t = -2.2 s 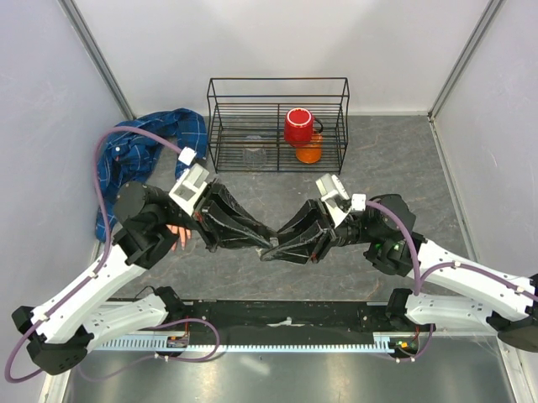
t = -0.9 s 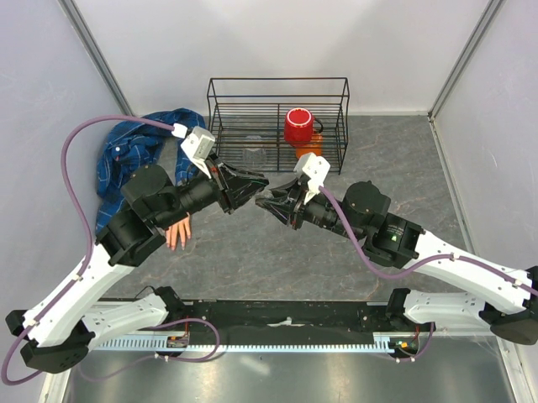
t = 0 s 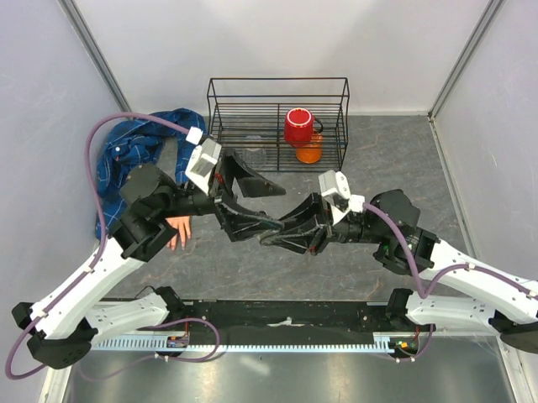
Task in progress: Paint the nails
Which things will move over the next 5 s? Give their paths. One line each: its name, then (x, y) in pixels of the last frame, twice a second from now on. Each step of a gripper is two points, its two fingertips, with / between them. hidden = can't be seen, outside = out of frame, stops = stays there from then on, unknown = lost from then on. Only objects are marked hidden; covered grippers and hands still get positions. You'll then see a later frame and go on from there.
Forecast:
nail polish bottle with black cap: (266, 229) (259, 195) (267, 192) (274, 211) (267, 218) (263, 188) (269, 193) (272, 224) (269, 198) (271, 191) (277, 207)
robot's left gripper: (285, 193)/(283, 222) (240, 161)/(255, 172) (261, 170)/(266, 173) (282, 208)/(282, 208) (279, 187)/(282, 215) (258, 169)/(268, 180) (274, 178)/(274, 178) (280, 221)/(279, 226) (256, 167)/(265, 179) (266, 169)/(271, 173) (280, 211)/(280, 211)
robot's right gripper: (261, 238)/(261, 230) (255, 200)/(259, 194) (260, 193)/(265, 187) (265, 227)/(266, 219) (259, 232)/(260, 224) (259, 194)/(263, 188) (265, 192)/(269, 186) (268, 241)/(267, 232) (259, 202)/(262, 195) (265, 189)/(269, 183) (270, 227)/(271, 219)

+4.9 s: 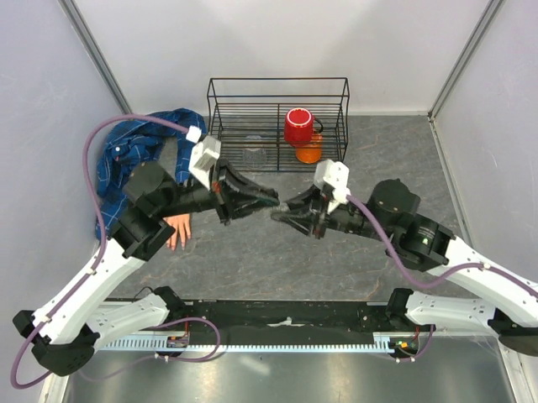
nail polish bottle with black cap: (278, 206) (269, 211) (269, 187) (271, 186) (272, 230) (263, 217) (266, 207) (269, 205) (271, 204) (271, 189) (291, 205)
robot's left gripper: (280, 199)/(280, 199) (280, 195)/(277, 217) (256, 166)/(263, 174) (273, 174)/(273, 174) (275, 220)/(275, 220) (271, 197)/(268, 222) (255, 176)/(264, 189) (265, 191)/(269, 195) (266, 191)/(268, 193) (267, 173)/(270, 174) (289, 196)/(291, 196)
robot's right gripper: (271, 216)/(273, 208) (266, 234)/(266, 226) (265, 196)/(269, 190) (268, 193)/(272, 187) (268, 242)/(267, 234) (261, 236)/(260, 228) (263, 214)/(266, 208) (267, 212)/(269, 205) (265, 216)/(275, 197) (312, 212)/(344, 202) (341, 206)/(374, 206)

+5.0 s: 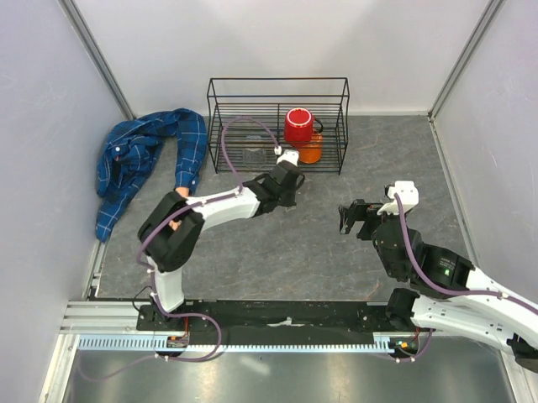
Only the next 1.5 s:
nail polish bottle with black cap: (291, 205) hidden hidden (303, 201)
robot's left gripper: (289, 196)/(291, 196) (301, 194)/(303, 194) (287, 190)/(312, 195) unknown

